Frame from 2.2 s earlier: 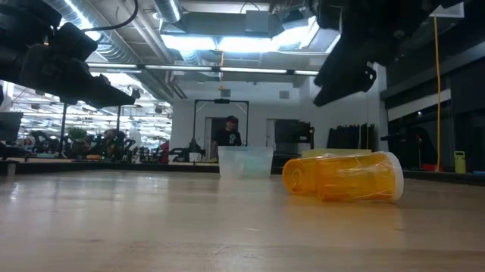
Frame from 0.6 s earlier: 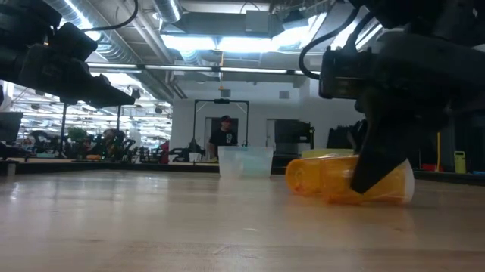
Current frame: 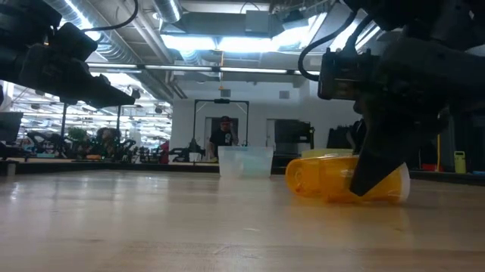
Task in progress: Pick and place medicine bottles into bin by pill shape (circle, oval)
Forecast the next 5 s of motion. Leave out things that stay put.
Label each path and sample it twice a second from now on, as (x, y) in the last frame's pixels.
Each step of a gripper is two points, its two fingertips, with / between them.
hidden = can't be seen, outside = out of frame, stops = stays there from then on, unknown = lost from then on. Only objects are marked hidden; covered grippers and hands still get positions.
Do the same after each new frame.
orange medicine bottle with white cap: (366, 179) (326, 113) (331, 112) (336, 112) (318, 130) (325, 156) (327, 165) (327, 165) (327, 165) (327, 165) hidden
robot's right gripper: (357, 197)/(350, 201) (315, 117)/(299, 134) (272, 42)/(284, 36) (337, 98)/(349, 90) (313, 133)/(324, 131) (319, 134)/(335, 131) (301, 131)/(311, 131) (296, 107)/(298, 121) (311, 91)/(293, 105) (326, 122)/(299, 133) (343, 194)/(317, 190)

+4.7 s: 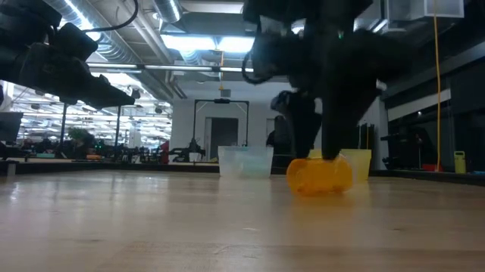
orange medicine bottle with white cap: (321, 175) (334, 177) (337, 148) (336, 111) (338, 117) (340, 124) (338, 139) (334, 157) (335, 159) (339, 164) (339, 164)
robot's right gripper: (329, 157)/(302, 161) (345, 198)/(324, 193) (346, 165)/(334, 157) (339, 110)/(336, 98) (369, 114)/(377, 106) (330, 129)/(341, 130) (329, 129)/(344, 130) (321, 123)/(335, 130) (321, 145)/(336, 150) (329, 144)/(345, 144) (302, 113)/(314, 122)

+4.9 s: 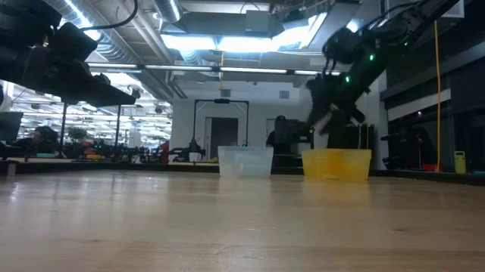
robot's left gripper: (134, 102)/(126, 99) (135, 95)/(127, 90) (134, 79)/(126, 73) stops
robot's right gripper: (309, 130)/(323, 137) (314, 39)/(313, 56) (340, 18)/(335, 37) (352, 51)/(347, 66) (389, 32)/(375, 51) (396, 48)/(380, 63) (414, 51)/(388, 68) stops

